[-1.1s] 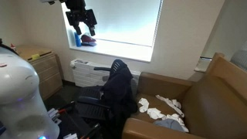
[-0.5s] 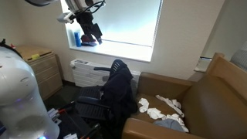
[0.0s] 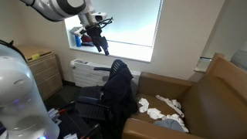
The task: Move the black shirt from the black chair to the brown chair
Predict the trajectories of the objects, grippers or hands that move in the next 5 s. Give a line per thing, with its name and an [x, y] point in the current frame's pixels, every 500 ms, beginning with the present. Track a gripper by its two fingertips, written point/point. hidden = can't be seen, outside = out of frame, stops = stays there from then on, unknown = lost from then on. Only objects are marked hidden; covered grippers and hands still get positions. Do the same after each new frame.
black shirt: [120, 94] [120, 94] [120, 94] [120, 94] [120, 94] [120, 94] [120, 95] [120, 90] [121, 86] [121, 76] [122, 62]
black robot gripper: [100, 51]/[107, 55] [109, 63]/[116, 64] [115, 75]/[124, 75] [116, 81]/[125, 83] [114, 86]/[124, 88] [108, 84]/[118, 87] [111, 85]/[114, 86] [113, 72]/[116, 73] [116, 58]/[118, 59] [118, 38]/[119, 38] [118, 17]/[120, 17]

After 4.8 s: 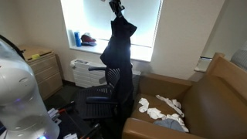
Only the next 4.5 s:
black shirt: [121, 64] [124, 59] [130, 60] [154, 62] [169, 67] [181, 70] [191, 75] [197, 86] [201, 106] [194, 108]
black robot gripper: [118, 17]/[120, 17] outside outside outside outside outside outside [244, 22]/[245, 22] [242, 64]/[244, 64] [225, 64]/[228, 64]

